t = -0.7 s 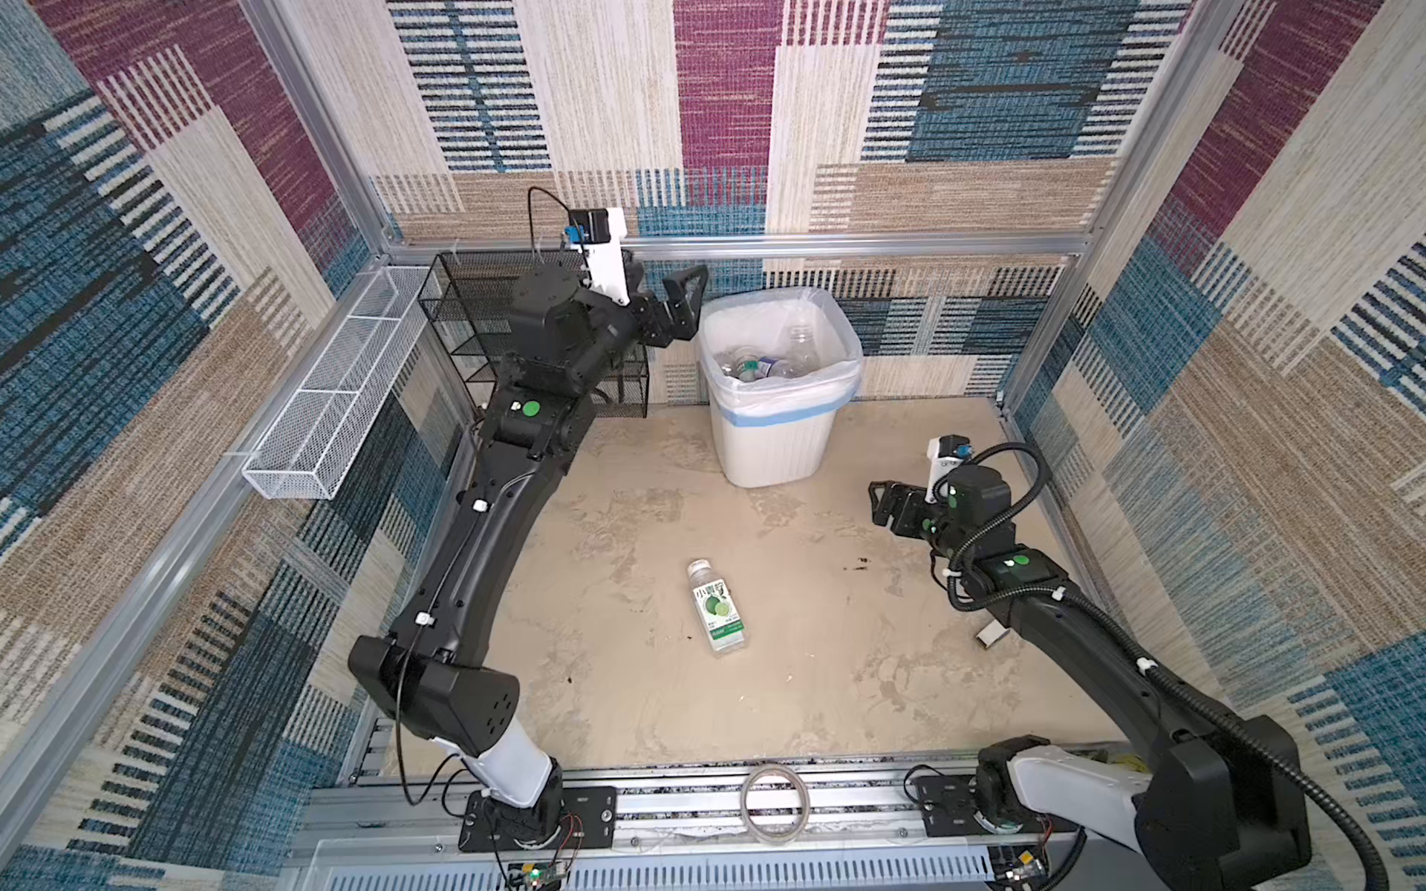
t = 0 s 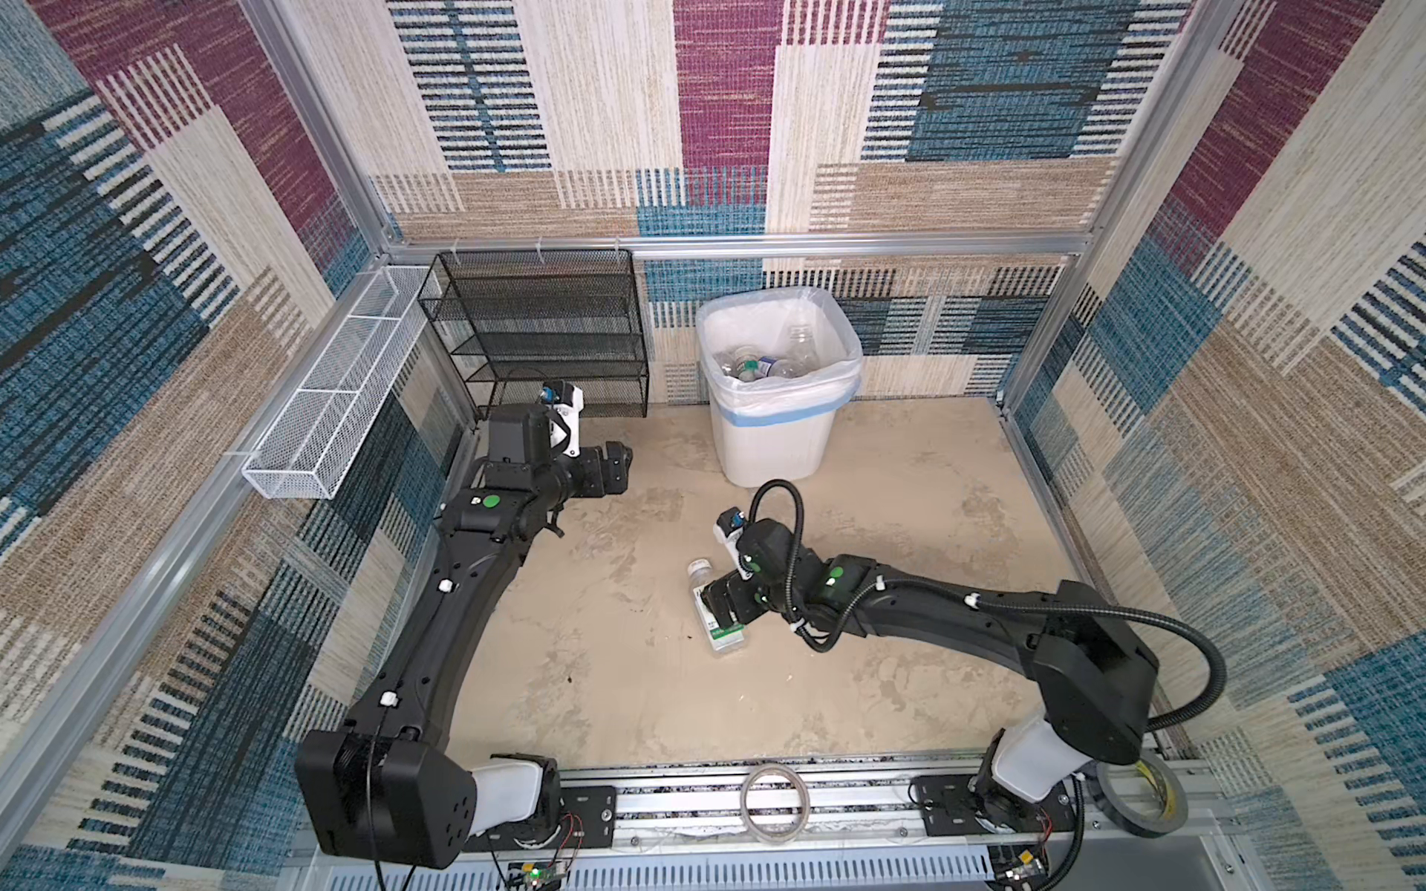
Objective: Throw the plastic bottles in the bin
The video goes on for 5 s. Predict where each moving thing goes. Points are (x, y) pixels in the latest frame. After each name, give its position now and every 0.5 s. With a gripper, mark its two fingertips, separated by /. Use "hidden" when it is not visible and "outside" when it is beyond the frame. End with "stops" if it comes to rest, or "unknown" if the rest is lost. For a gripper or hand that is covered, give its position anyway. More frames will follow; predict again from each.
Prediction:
clear plastic bottle with green label: (715, 606) (721, 599) (726, 593) (791, 522) (896, 412) (897, 264) (769, 342) stops
left gripper: (631, 452)/(615, 443) (630, 452)/(614, 443) (629, 452)/(613, 443) (629, 453)/(613, 444) (631, 456)/(615, 448) (632, 451)/(612, 449) (620, 465)/(601, 464) (582, 530)/(564, 525) (585, 548)/(567, 543) (592, 538)/(580, 532) (595, 535)/(584, 528)
right gripper: (717, 626)/(702, 593) (719, 619)/(720, 593) (721, 613)/(737, 594) (774, 542)/(809, 536) (866, 431)/(922, 440) (877, 281)/(922, 286) (848, 377)/(857, 334) (931, 512)/(954, 475) (941, 560)/(967, 523) (919, 557)/(934, 514) (916, 557)/(927, 512)

